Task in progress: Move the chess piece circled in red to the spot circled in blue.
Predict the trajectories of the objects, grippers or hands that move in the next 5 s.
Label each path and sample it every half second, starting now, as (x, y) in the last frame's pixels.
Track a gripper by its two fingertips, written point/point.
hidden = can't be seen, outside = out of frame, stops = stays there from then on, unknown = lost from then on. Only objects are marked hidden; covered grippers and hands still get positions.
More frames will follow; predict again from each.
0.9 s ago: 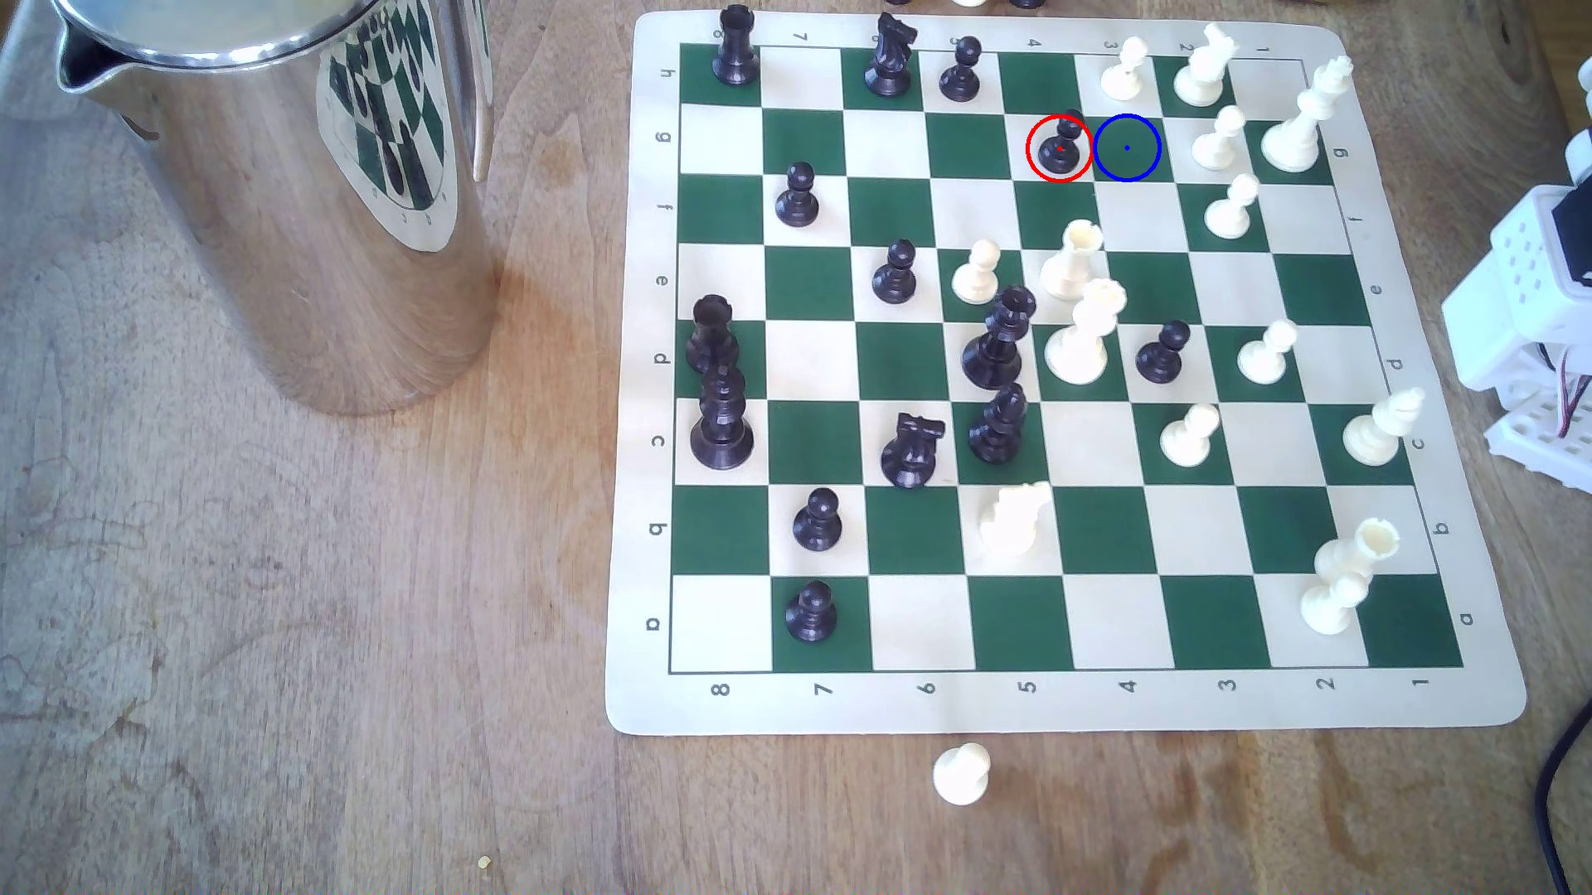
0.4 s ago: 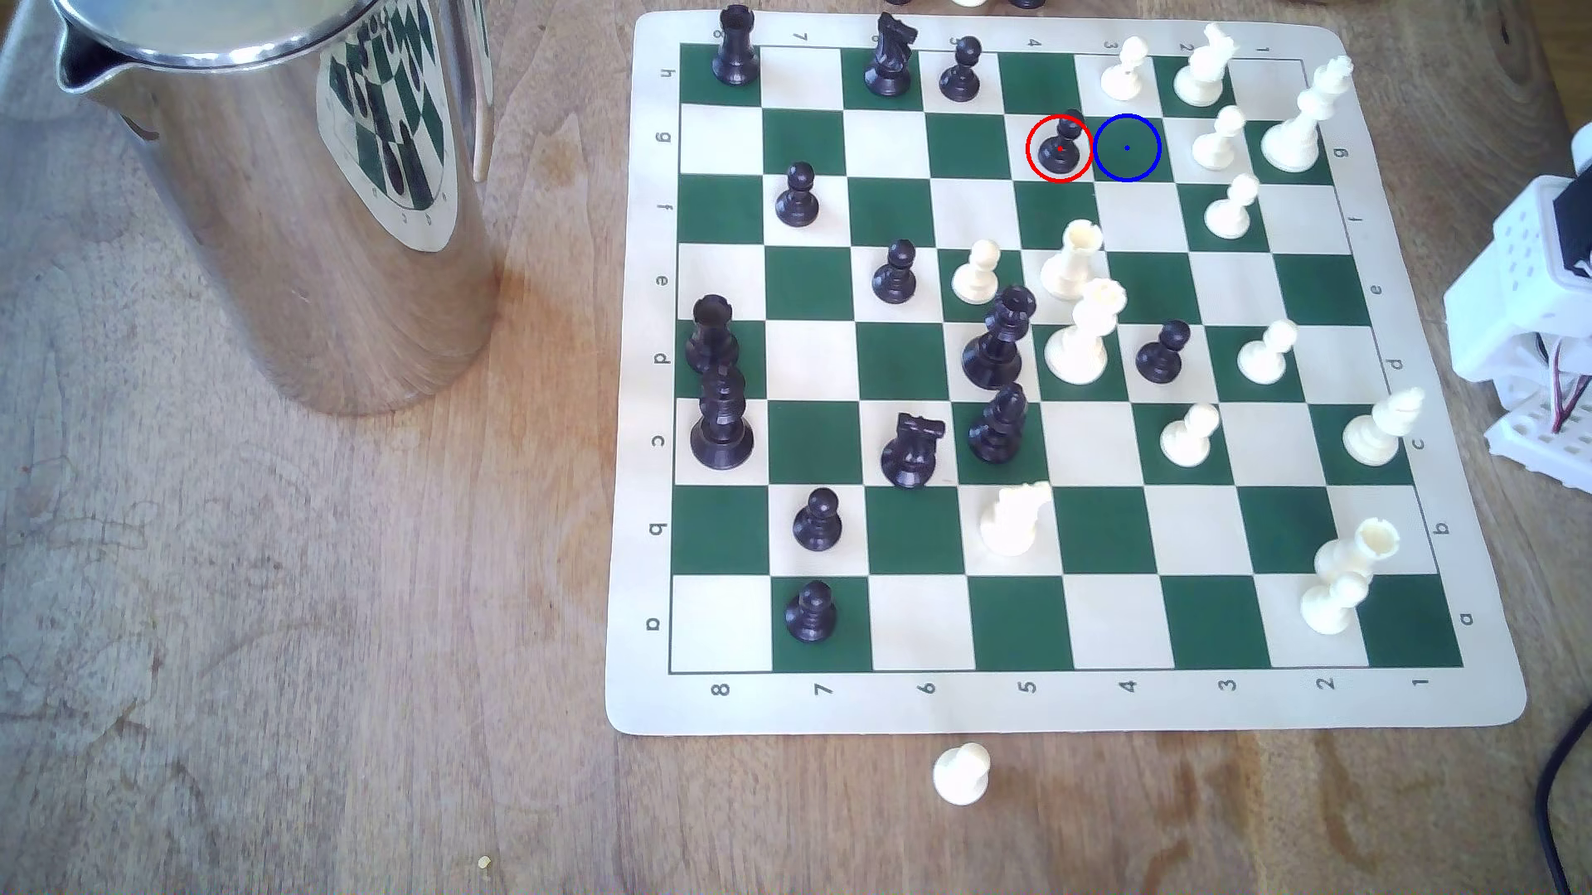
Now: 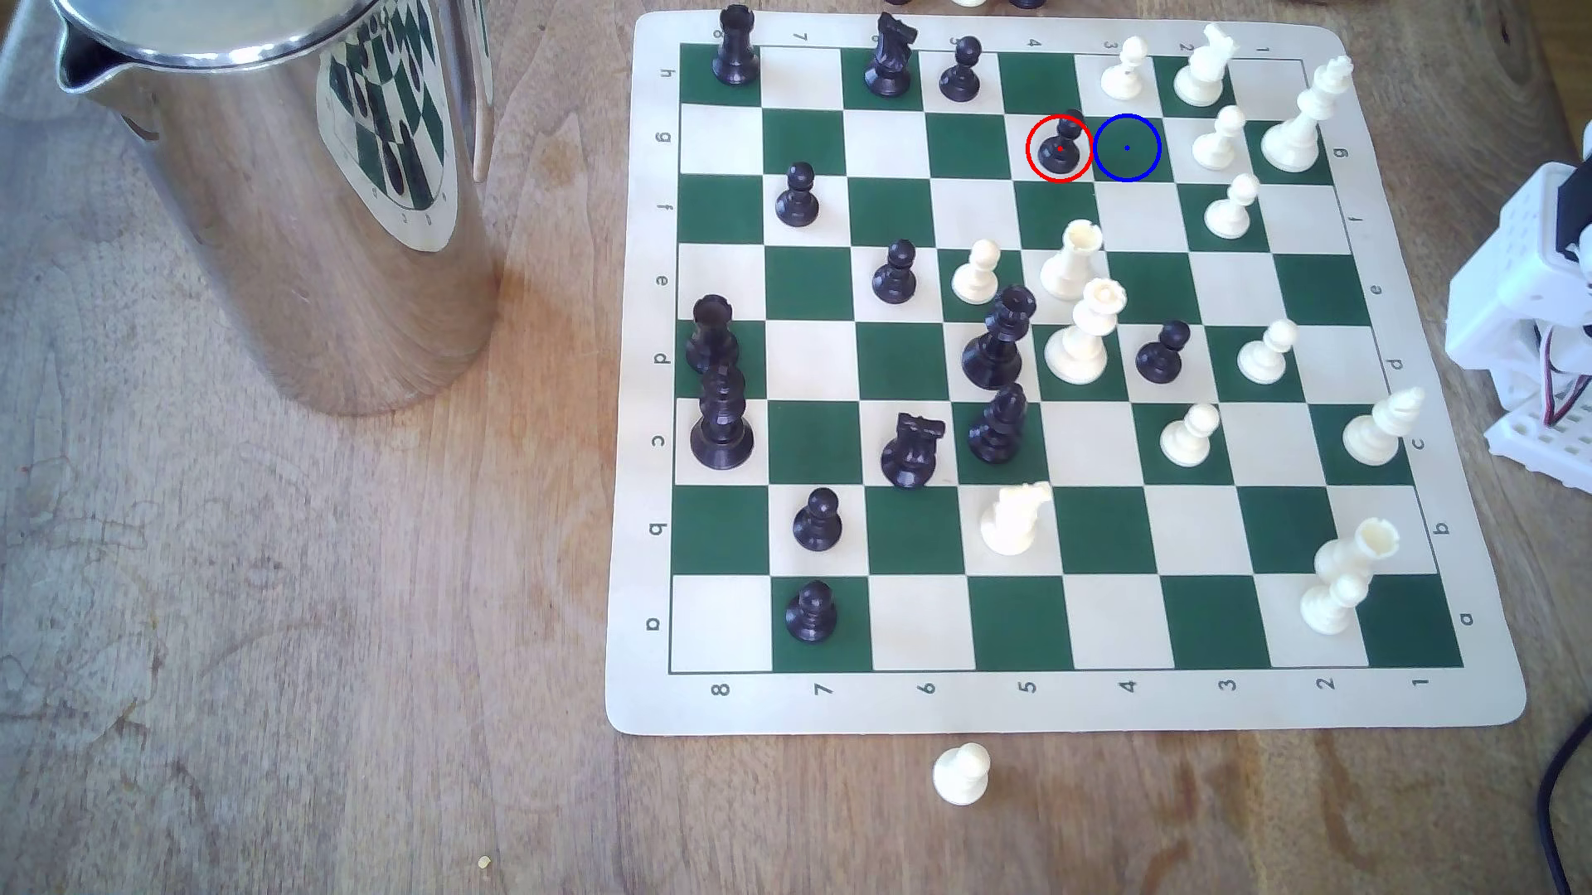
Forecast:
black pawn: (1060, 147) (1060, 147) (1060, 147) (1060, 147) (1060, 147) (1060, 147) (1060, 147) (1063, 144) (1072, 136) (1114, 119) (1136, 115)
gripper: outside outside (1291, 29)/(1278, 65) (1137, 83)/(1120, 112) (1087, 94)/(1069, 119) (1074, 117)/(1056, 141) (1065, 116)/(1047, 141) (1061, 113)/(1055, 122) (1067, 93)/(1060, 102) (1122, 63)/(1115, 72) (1138, 78)/(1131, 87)

